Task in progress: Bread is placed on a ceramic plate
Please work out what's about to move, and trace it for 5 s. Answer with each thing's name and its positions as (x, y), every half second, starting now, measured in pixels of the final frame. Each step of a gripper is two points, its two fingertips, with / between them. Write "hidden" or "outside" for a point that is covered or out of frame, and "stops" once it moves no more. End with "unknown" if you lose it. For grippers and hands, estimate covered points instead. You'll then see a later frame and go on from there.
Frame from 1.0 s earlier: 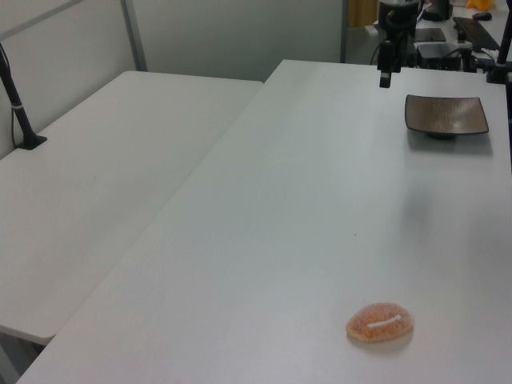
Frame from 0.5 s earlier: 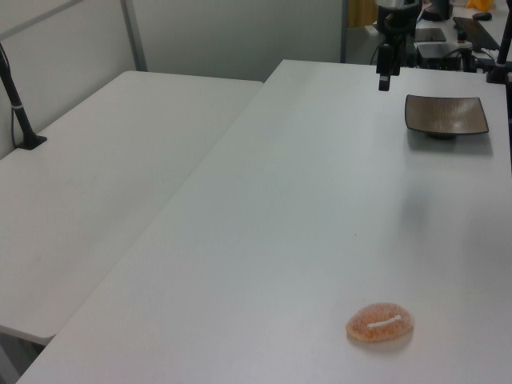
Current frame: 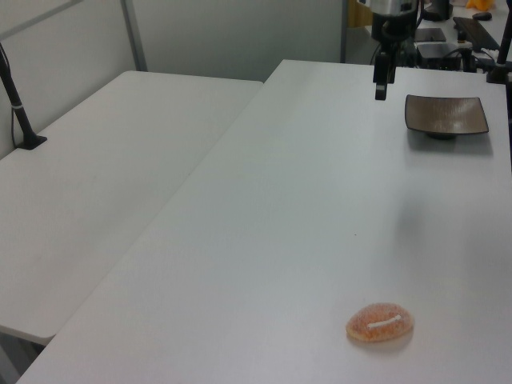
bread roll: (380, 322) (380, 322) (380, 322) (380, 322) (380, 322) (380, 322) (380, 322) (380, 322) (369, 311) (354, 276) (339, 209)
gripper: (388, 86)/(380, 101) (382, 114)/(377, 133) (389, 159)/(392, 183) (399, 193)/(408, 221) (393, 226)/(406, 257) (388, 254)/(406, 287) (387, 283)/(404, 321) (382, 297)/(397, 335) (381, 309)/(387, 324) (366, 277)/(370, 291) (349, 209)/(348, 221)

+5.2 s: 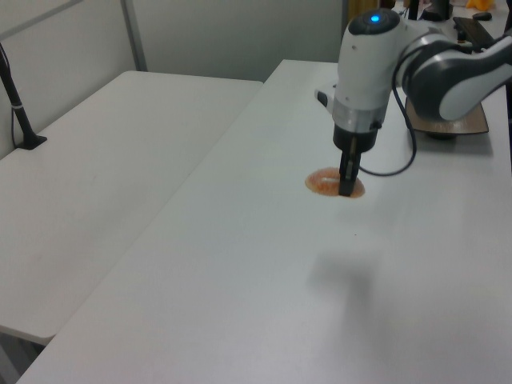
bread roll: (334, 183) (343, 142) (361, 106) (384, 90) (413, 96) (434, 101) (440, 116) (441, 120) stops
gripper: (346, 185)/(345, 196) (351, 145)/(348, 154) (371, 106)/(368, 114) (394, 90)/(391, 97) (423, 91)/(420, 98) (446, 102)/(442, 109) (451, 99)/(443, 114) (448, 96)/(438, 113) (426, 73)/(413, 88) (398, 49)/(385, 63) (384, 68)/(376, 85)

